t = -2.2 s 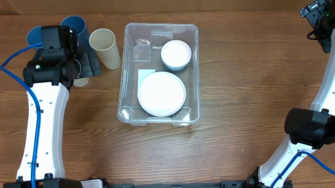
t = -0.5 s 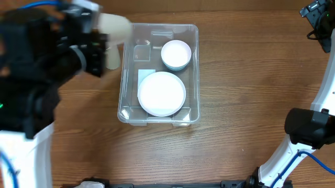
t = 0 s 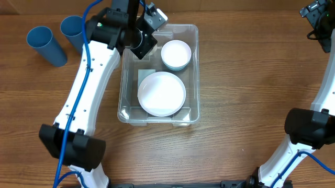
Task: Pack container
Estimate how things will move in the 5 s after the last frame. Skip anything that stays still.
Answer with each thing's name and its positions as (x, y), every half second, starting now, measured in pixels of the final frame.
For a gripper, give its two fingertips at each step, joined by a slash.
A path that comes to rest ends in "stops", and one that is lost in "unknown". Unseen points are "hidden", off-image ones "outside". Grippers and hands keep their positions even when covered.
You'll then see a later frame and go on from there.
beige cup: (143, 41) hidden (137, 38) stops
beige cup: hidden (105, 49) (105, 49) (105, 49) (105, 49) (105, 49) (108, 51) (114, 47) (121, 39) (127, 30) (130, 25)
robot's left gripper: (149, 41)/(149, 41) (147, 46)/(147, 46) (141, 41)/(144, 45) (129, 25)/(146, 45) (114, 22)/(143, 36) (81, 63)/(100, 43) (98, 54)/(98, 54) (82, 44)/(82, 44) (118, 22)/(118, 22) (109, 23)/(109, 23) (113, 22)/(113, 22)

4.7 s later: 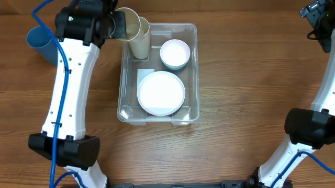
beige cup: (130, 27) (130, 24) (130, 21) (132, 24) (137, 32) (137, 32) (137, 32) (137, 32) hidden (137, 32) (137, 32)
blue cup: hidden hidden hidden hidden (77, 36) (77, 36) (77, 38) (77, 23) (120, 40) hidden hidden
robot's left gripper: (112, 26)/(112, 26) (113, 21)/(113, 21) (113, 17)/(113, 17) (114, 18)/(117, 18) (105, 20)/(126, 19) (52, 29)/(77, 20) (80, 34)/(87, 32) (86, 17)/(86, 17) (143, 37)/(143, 37) (155, 53)/(155, 53) (153, 54)/(153, 54)

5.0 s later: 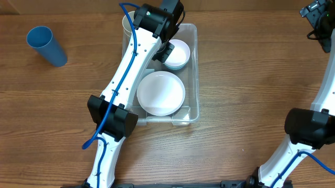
blue cup: (47, 46) (47, 46) (47, 46) (47, 46) (47, 46) (46, 48) (46, 50) (47, 53) (71, 19) hidden hidden
robot's left gripper: (153, 54)/(153, 54) (148, 62)/(154, 66) (141, 51)/(150, 57) (42, 25)/(78, 18) (45, 42)/(69, 32) (58, 36)/(58, 36) (53, 42)/(59, 40) (58, 42)/(58, 42) (61, 6)/(61, 6) (151, 22)/(151, 22) (150, 29)/(150, 29)

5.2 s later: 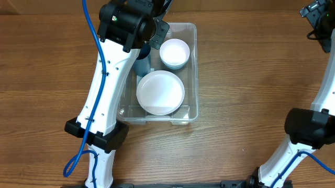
blue cup: hidden hidden hidden (135, 38) (136, 41) (138, 47) (138, 51) stops
robot's left gripper: (150, 29)/(150, 29) (149, 31)/(149, 31) (149, 31)/(149, 31) (142, 33)/(142, 33) (147, 36)/(147, 36) (139, 34)/(156, 41) (115, 27)/(151, 39) (97, 28)/(138, 39) (29, 52)/(81, 58) (63, 89)/(102, 93) (79, 104)/(112, 108)

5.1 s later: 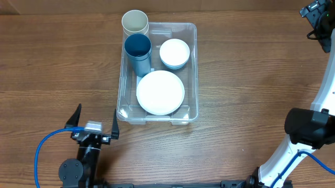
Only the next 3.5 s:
robot's right gripper: (310, 16)/(327, 42) (310, 16)/(327, 42) (310, 16)/(327, 42) (280, 1)/(303, 26) (268, 11)/(300, 23) (248, 94)/(275, 94) (238, 105)/(263, 105) (238, 105)/(263, 105)

